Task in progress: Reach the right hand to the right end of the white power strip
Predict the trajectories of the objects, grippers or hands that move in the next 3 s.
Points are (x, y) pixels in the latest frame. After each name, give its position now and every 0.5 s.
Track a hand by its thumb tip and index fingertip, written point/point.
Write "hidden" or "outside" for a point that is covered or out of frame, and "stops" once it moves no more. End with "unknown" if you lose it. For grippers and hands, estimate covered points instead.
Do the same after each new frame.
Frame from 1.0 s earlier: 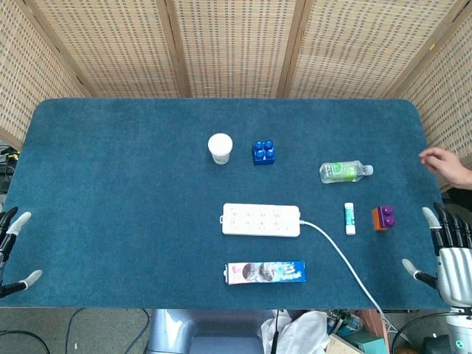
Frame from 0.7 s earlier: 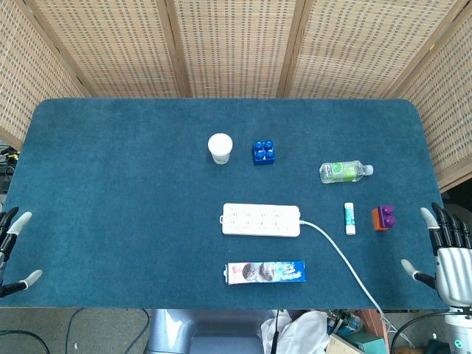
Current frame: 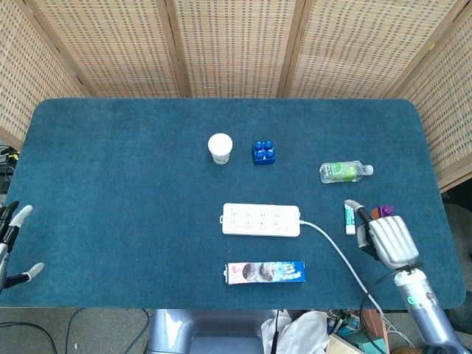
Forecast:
right robot hand: (361, 227)/(346, 201) (313, 221)/(298, 209) (305, 229)/(291, 220) (302, 229)/(289, 219) (299, 229)/(287, 221) (296, 226)/(282, 216) (324, 208)/(310, 189)

